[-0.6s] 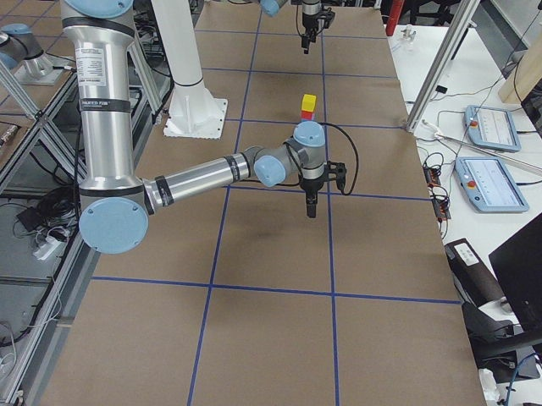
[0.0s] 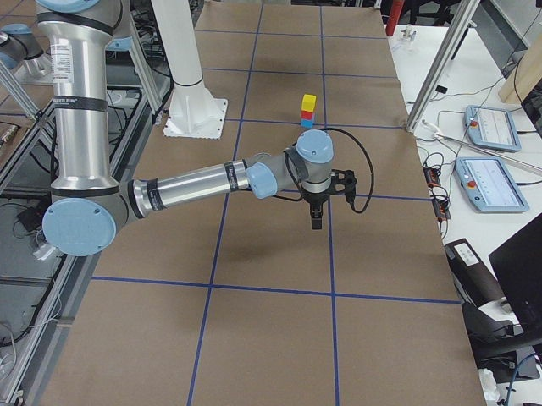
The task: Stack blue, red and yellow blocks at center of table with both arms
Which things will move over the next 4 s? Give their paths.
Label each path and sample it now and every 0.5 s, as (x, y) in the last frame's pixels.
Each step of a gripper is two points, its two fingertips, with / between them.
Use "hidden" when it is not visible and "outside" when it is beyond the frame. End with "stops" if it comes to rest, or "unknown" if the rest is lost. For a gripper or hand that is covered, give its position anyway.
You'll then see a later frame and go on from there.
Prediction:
robot's left gripper: outside/(314, 3) outside outside outside outside outside stops
robot's right gripper: (316, 201)/(316, 227) (321, 198)/(323, 223) (320, 201)/(321, 226) (321, 211)/(322, 237) (321, 219)/(322, 246) (323, 223)/(323, 250) stops

